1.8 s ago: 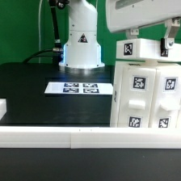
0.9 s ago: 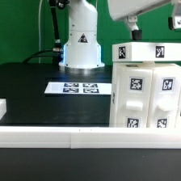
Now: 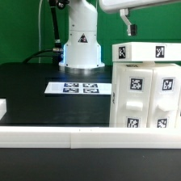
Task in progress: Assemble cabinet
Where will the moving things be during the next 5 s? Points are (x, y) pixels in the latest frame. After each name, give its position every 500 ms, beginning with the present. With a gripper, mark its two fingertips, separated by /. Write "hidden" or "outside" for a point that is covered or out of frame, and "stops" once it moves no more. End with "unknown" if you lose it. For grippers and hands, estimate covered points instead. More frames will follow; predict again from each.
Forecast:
gripper: (136, 34)/outside (138, 32)/(179, 31) (145, 32)/(172, 35) (155, 33)/(157, 39) (161, 36)/(147, 40) (162, 46)/(140, 47) (157, 50)/(141, 50) (153, 50)/(142, 50) (147, 49)/(148, 51) (139, 49)/(156, 51) (136, 49)/(160, 51)

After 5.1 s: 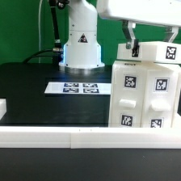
gripper: (135, 49)/(161, 51) (132, 51)/(164, 51) (135, 51)/(166, 50) (138, 53)/(163, 49) (145, 54)/(159, 49) (144, 49)/(161, 41) (146, 39)/(168, 27) (140, 35)/outside (138, 35)/outside (141, 33)/(177, 33) (148, 34)/(166, 36)

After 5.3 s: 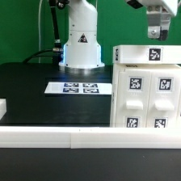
gripper: (156, 39)/(160, 41) (159, 47)/(149, 47) (155, 53)/(148, 52) (152, 53)/(149, 52) (145, 52)/(154, 52) (139, 52)/(161, 52) (137, 52)/(165, 52) (135, 54)/(167, 52) (137, 55)/(164, 53) (140, 56)/(159, 54) (143, 56)/(155, 54)

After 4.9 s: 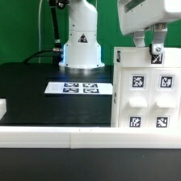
gripper: (143, 56)/(156, 54) (141, 49)/(161, 43) (143, 45)/(166, 39) (140, 40)/outside (137, 41)/outside (140, 39)/(179, 37) (142, 42)/(166, 40) (154, 43)/(155, 43) (157, 52)/(146, 49) (155, 60)/(146, 56) (152, 59)/(146, 56)

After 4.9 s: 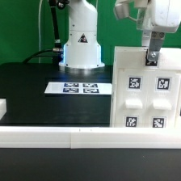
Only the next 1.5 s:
white cabinet body with doors: (146, 100) (144, 99) (142, 97) (143, 96)
gripper: (152, 59)/(146, 56) (145, 58)/(149, 56) (136, 56)/(152, 54) (134, 55)/(155, 54)

